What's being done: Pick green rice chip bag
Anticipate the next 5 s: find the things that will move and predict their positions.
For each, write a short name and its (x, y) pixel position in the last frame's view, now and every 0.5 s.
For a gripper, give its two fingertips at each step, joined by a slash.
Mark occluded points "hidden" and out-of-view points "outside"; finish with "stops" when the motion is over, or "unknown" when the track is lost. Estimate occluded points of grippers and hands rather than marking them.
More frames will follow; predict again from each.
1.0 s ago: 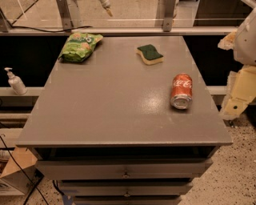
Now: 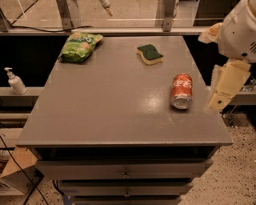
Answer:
robot gripper: (209, 111)/(200, 39) (173, 105)/(164, 31) (137, 99)/(127, 22) (113, 87)/(111, 19) (110, 88)/(111, 19) (92, 73)/(101, 10) (85, 63)/(97, 8) (80, 58)/(95, 10) (78, 57)/(95, 13) (76, 60)/(93, 18) (73, 61)/(91, 23)

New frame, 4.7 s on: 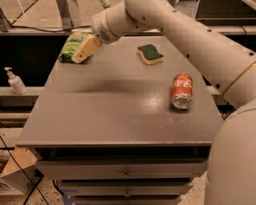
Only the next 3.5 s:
green rice chip bag: (79, 47) (79, 47) (79, 47) (79, 47) (78, 47) (76, 45) (77, 40) (78, 34)
robot gripper: (75, 60)/(93, 19) (71, 61)/(91, 25) (68, 62)/(88, 31) (65, 62)/(85, 37) (66, 60)/(84, 39) (68, 54)/(83, 37) (71, 45)/(82, 31) (74, 36)/(81, 25)

